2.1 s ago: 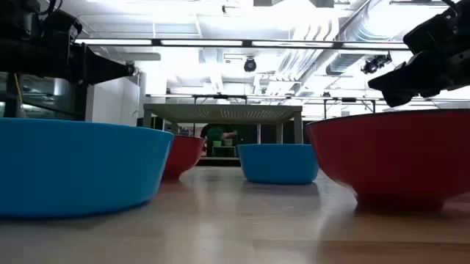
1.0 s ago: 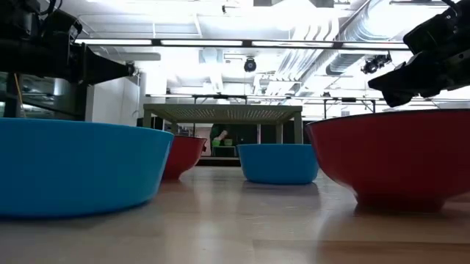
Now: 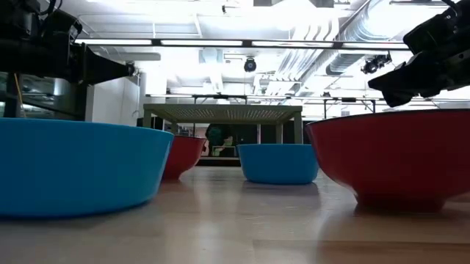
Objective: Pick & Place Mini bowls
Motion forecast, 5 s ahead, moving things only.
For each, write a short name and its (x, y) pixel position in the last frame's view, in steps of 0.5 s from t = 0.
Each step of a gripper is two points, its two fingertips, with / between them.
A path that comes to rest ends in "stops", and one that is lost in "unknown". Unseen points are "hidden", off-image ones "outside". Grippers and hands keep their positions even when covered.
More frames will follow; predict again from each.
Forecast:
robot's right gripper: (370, 87)/(370, 87) (370, 87)/(370, 87) (370, 86)/(370, 86) (370, 87)/(370, 87) (370, 87)/(370, 87) (370, 87)/(370, 87) (370, 80)/(370, 80) (351, 75)/(351, 75) (350, 101)/(350, 101) (364, 128)/(366, 128) (364, 139)/(370, 139)

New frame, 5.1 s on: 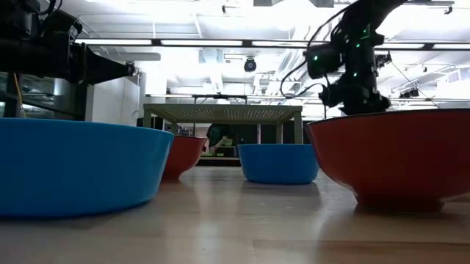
blue mini bowl: hidden hidden hidden hidden hidden hidden (306, 82) (275, 88) (265, 96) (261, 95) (261, 96)
robot's right gripper: (363, 143)/(371, 144) (365, 158)/(369, 157) (368, 159)/(369, 159) (374, 155)/(374, 155) (386, 136)/(386, 136) (362, 102)/(362, 102) (326, 76)/(326, 76) (293, 85)/(293, 85) (286, 93)/(286, 93) (282, 93)/(282, 93) (281, 94)/(280, 94)

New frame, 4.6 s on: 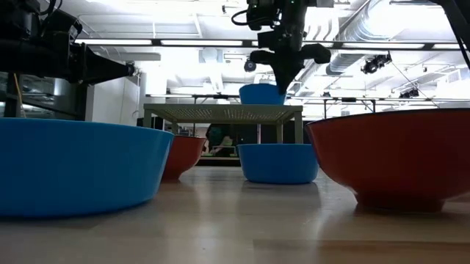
robot's right gripper: (282, 94)/(282, 94) (281, 94)/(280, 94) (279, 93)/(279, 93) (280, 93)/(274, 93) (282, 81)/(275, 79) (317, 66)/(318, 72) (379, 79)/(376, 87) (441, 122)/(444, 125) (446, 156)/(452, 157) (448, 155)/(448, 155) (421, 141)/(421, 141)

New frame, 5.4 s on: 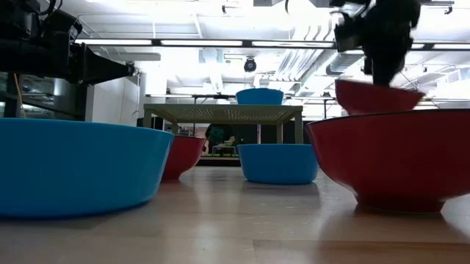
red mini bowl with floral interior: (377, 103) (339, 48) (284, 28) (240, 43) (209, 57) (198, 61) (191, 48) (187, 29) (183, 22) (180, 20) (175, 21)
robot's left gripper: (128, 75)/(127, 73) (128, 76)/(127, 73) (128, 76)/(128, 74) (128, 76)/(128, 74) (128, 77)/(128, 74) (129, 43)/(128, 41) (145, 38)/(148, 37) (154, 31)/(160, 30) (160, 27)/(166, 25) (161, 31)/(168, 29) (158, 33)/(166, 31)
robot's right gripper: (377, 95)/(377, 95) (348, 52)/(348, 52) (298, 41)/(298, 41) (246, 43)/(246, 43) (224, 65)/(224, 65) (220, 67)/(220, 67) (211, 45)/(211, 45) (205, 18)/(205, 18) (203, 16)/(203, 16) (197, 11)/(197, 11) (191, 7)/(191, 7)

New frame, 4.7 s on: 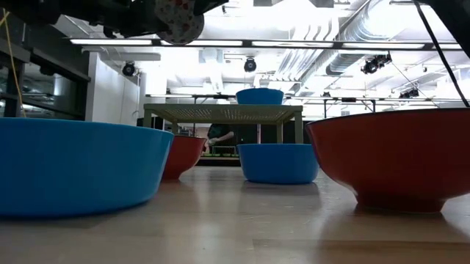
red mini bowl with floral interior: (178, 20) (173, 22) (172, 25) (172, 27) (174, 31) (179, 42) (188, 64) (193, 83) (193, 90) stops
robot's left gripper: (160, 31)/(167, 30) (159, 33)/(162, 32) (160, 34)/(161, 33) (161, 37)/(163, 37) (171, 37)/(172, 37) (180, 63)/(180, 62) (184, 79)/(184, 78) (185, 91)/(186, 90) (185, 101)/(185, 101) stops
robot's right gripper: (194, 8)/(194, 8) (190, 7)/(190, 7) (189, 9)/(189, 9) (185, 7)/(191, 8) (236, 6)/(247, 11) (288, 24)/(294, 29) stops

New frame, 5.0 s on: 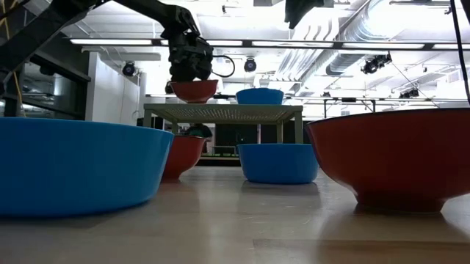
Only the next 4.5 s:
robot's left gripper: (186, 99)/(186, 98) (187, 98)/(188, 97) (187, 98)/(187, 98) (182, 104)/(183, 103) (184, 105)/(185, 103) (188, 106)/(189, 104) (188, 111)/(192, 105) (189, 109)/(192, 103) (190, 93)/(192, 88) (188, 83)/(188, 79)
robot's right gripper: (288, 23)/(292, 28) (288, 23)/(292, 28) (288, 23)/(292, 28) (288, 23)/(292, 28) (288, 23)/(292, 28) (288, 23)/(292, 28) (288, 23)/(292, 28) (288, 23)/(292, 28) (288, 23)/(292, 28) (297, 16)/(302, 21)

